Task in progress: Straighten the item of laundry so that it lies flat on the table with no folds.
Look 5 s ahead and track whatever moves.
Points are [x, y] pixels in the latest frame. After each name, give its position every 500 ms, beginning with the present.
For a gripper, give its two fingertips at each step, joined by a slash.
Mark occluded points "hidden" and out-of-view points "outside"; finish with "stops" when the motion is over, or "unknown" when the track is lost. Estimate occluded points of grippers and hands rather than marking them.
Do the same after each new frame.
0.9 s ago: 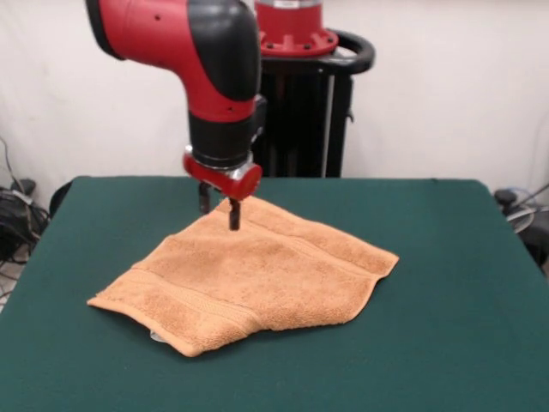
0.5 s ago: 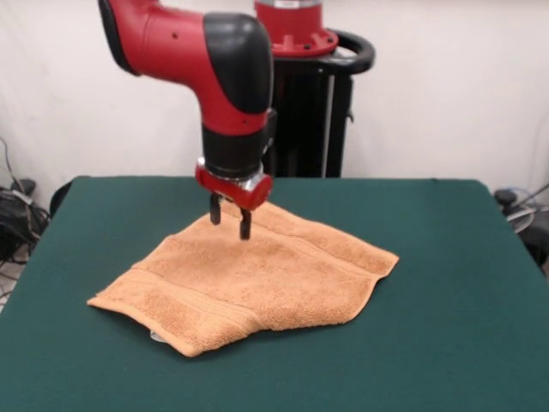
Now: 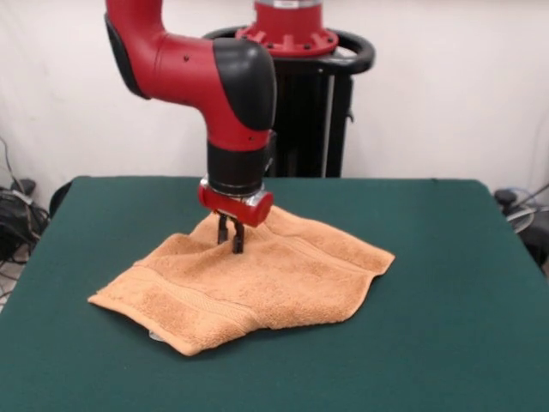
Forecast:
orange towel: [244, 274] [234, 270] [218, 263] [188, 249] [150, 231] [125, 217] [118, 217] stops
gripper: [238, 252]/[224, 246] [231, 249]/[231, 249] [213, 244]/[213, 244] [178, 227]/[178, 227] [139, 209]/[139, 209] [108, 195]/[108, 195] [97, 194]/[76, 190] [81, 194]/[56, 187] [128, 214]/[101, 209] [180, 245]/[155, 242] [180, 244]/[156, 238]

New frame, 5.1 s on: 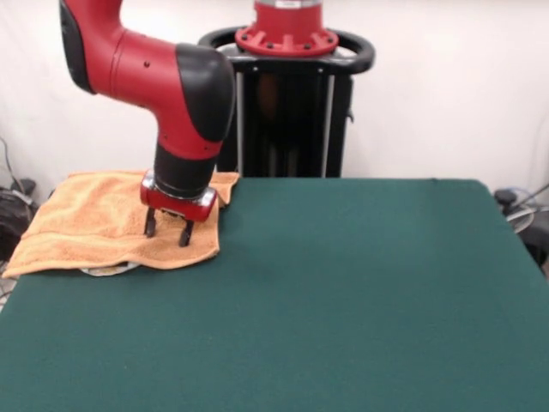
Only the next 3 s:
orange towel: [119, 217] [120, 217] [133, 220] [160, 227] [188, 237] [235, 251] [256, 260]
gripper: [181, 244]/[157, 237] [184, 244]/[162, 235] [205, 249]/[184, 240] [236, 255]/[215, 247] [267, 263]/[247, 254] [329, 283]/[306, 273] [361, 295]/[337, 284]

